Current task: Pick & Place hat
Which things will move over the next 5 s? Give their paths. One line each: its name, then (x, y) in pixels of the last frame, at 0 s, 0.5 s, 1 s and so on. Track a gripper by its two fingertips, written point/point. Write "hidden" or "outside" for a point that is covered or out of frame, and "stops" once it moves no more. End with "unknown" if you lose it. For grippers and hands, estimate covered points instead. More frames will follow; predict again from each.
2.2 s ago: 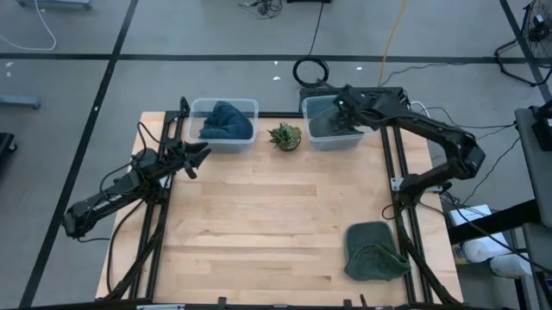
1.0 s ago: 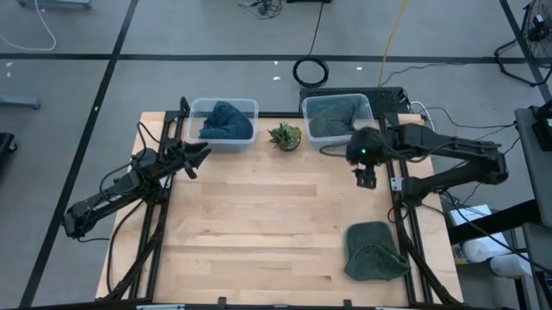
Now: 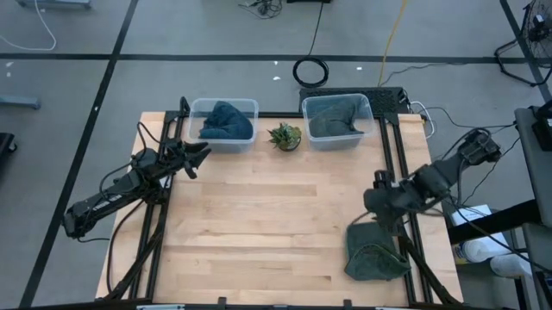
dark green baseball cap: (375, 252) (375, 252) (375, 252) (375, 252) (375, 252) (375, 252) (373, 252) (371, 241) (367, 230) (355, 207) (348, 182)
robot's right gripper: (374, 217)/(372, 199) (385, 254)/(380, 235) (390, 282)/(384, 262) (390, 286)/(384, 266) (385, 285)/(381, 266) (386, 278)/(383, 264) (386, 273)/(386, 272) (381, 257)/(381, 256) (382, 240)/(382, 240) (374, 215)/(374, 215) (359, 185)/(359, 184)

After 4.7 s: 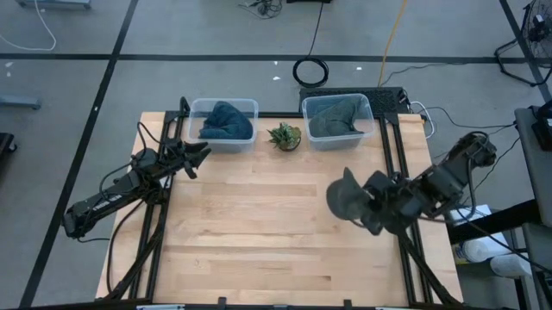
dark green baseball cap: (350, 196) (347, 173) (341, 147) (336, 125) (336, 119) (335, 116) (335, 116) (334, 119) (332, 121) stops
robot's right gripper: (366, 203)/(366, 203) (356, 171)/(356, 170) (344, 135)/(345, 135) (349, 108)/(349, 108) (341, 95)/(341, 95) (334, 95)/(334, 95) (333, 103)/(334, 103) (340, 110)/(341, 110) (339, 118)/(339, 118) (337, 125)/(337, 125) (336, 129)/(338, 128)

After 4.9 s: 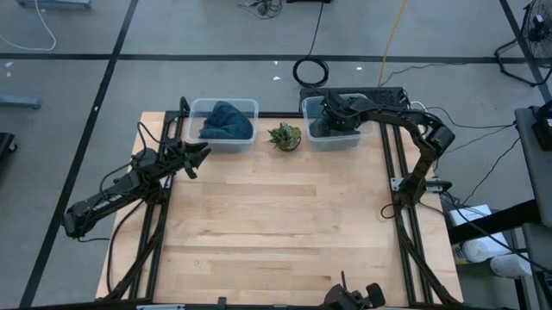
robot's right gripper: (337, 130)/(338, 130) (329, 127)/(339, 123) (328, 121)/(339, 116) (324, 122)/(338, 115) (321, 112)/(338, 104) (322, 106)/(340, 99) (327, 99)/(328, 99) (320, 95)/(333, 89) (313, 109)/(329, 94) (312, 158)/(321, 135) (308, 176)/(313, 151)

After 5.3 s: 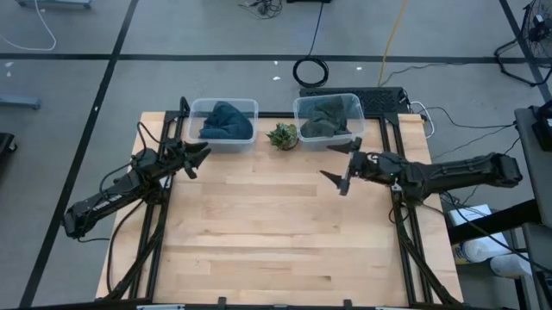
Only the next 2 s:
robot's right gripper: (319, 170)/(326, 148) (334, 163)/(343, 146) (339, 169)/(348, 151) (344, 167)/(353, 148) (345, 164)/(355, 145)

